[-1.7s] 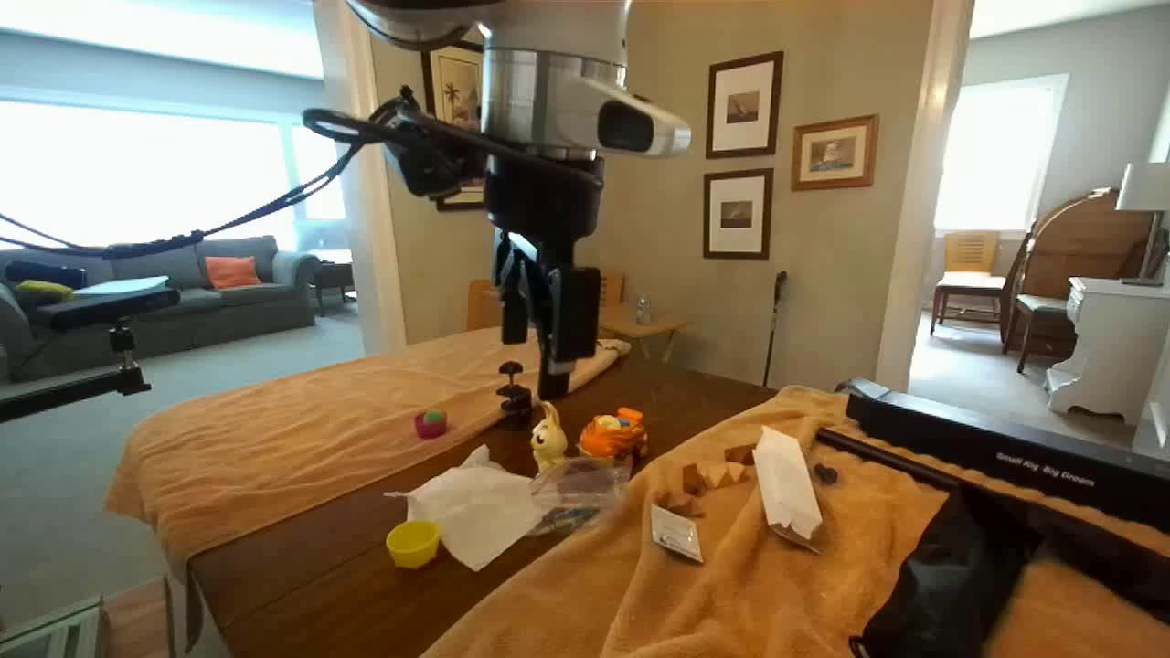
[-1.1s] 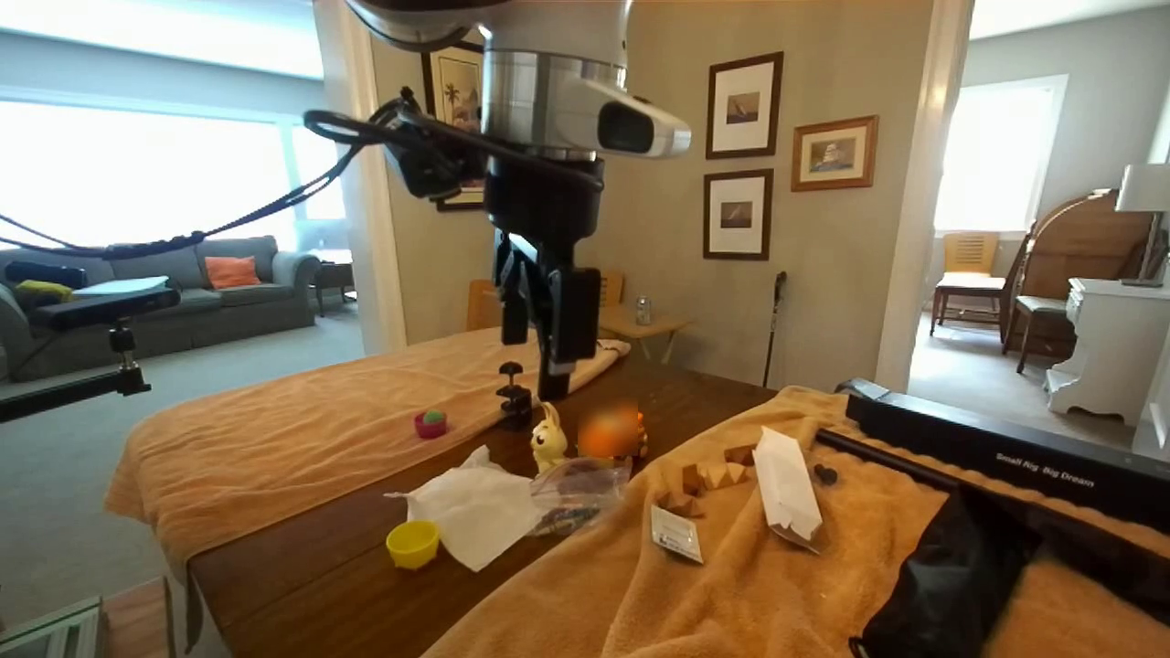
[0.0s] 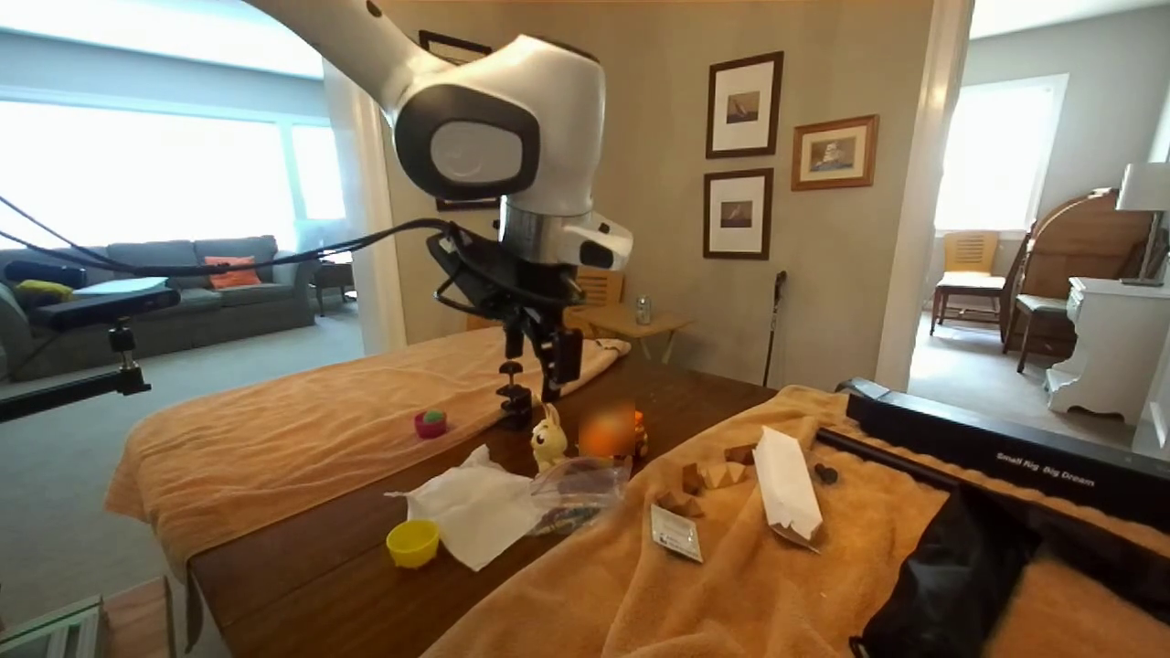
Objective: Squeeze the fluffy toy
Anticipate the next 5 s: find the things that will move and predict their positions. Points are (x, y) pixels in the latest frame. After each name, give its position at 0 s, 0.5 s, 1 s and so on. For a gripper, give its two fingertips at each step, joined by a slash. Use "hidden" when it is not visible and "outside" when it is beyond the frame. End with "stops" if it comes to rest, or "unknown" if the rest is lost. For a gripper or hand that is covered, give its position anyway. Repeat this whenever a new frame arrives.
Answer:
gripper: (550, 401)/(516, 361) (545, 408)/(512, 371) (550, 409)/(518, 372) (557, 405)/(527, 373) (570, 412)/(540, 386) (562, 413)/(535, 389) (563, 418)/(534, 396) (567, 422)/(542, 400) (554, 427)/(538, 403) stops

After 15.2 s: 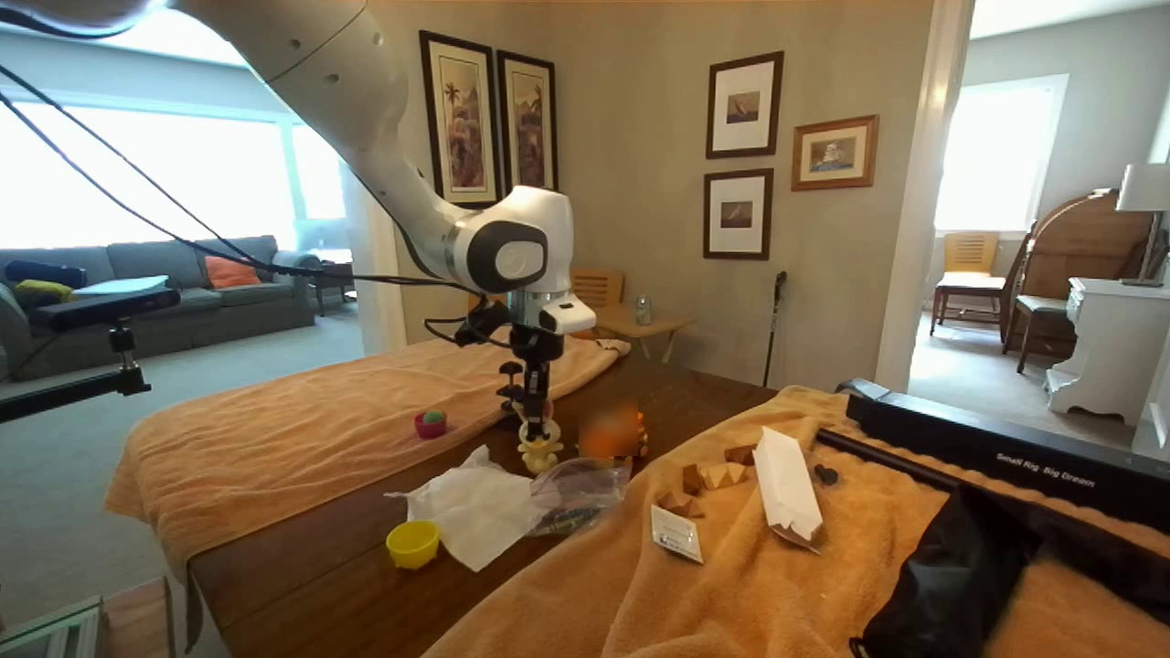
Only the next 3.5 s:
gripper: (535, 433)/(537, 426) (535, 433)/(537, 426) (536, 434)/(540, 417) (536, 434)/(542, 407) (535, 432)/(542, 406) (527, 399)/(526, 377) (532, 371)/(513, 351) (537, 365)/(504, 347)

